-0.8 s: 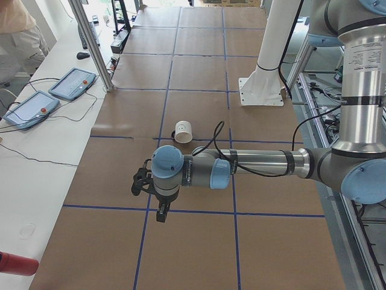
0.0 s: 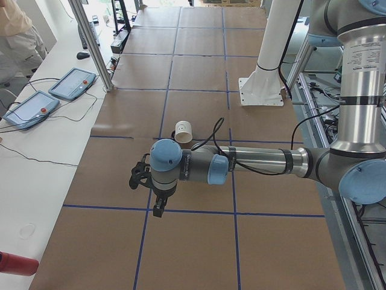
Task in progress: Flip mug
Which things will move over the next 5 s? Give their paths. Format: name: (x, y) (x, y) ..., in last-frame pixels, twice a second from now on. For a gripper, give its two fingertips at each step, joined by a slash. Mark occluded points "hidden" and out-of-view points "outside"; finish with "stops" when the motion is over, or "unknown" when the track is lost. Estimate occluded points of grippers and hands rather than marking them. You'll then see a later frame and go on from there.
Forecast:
white mug with black handle: (183, 132) hidden hidden hidden (183, 132) (183, 131) (183, 131) (181, 119) (179, 100) (180, 83) (185, 84)
black robot gripper: (157, 217)/(159, 213) (164, 199)/(165, 195) (171, 182)/(172, 178) (178, 162)/(179, 158) (186, 137)/(186, 132) (185, 132)/(185, 128) (184, 127)/(184, 124) (182, 115)/(182, 112) (178, 97)/(178, 94) (178, 80)/(179, 78) (184, 82)/(184, 79)

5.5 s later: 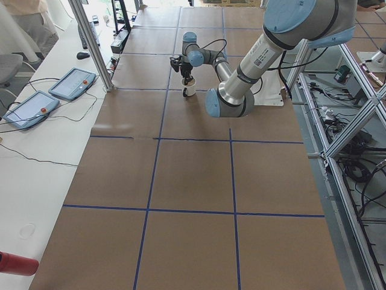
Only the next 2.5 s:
black robot gripper: (188, 83)/(188, 81) (175, 97)/(176, 94) (163, 111)/(165, 107) (155, 135)/(158, 132) (157, 183)/(160, 179) (157, 221)/(162, 217)

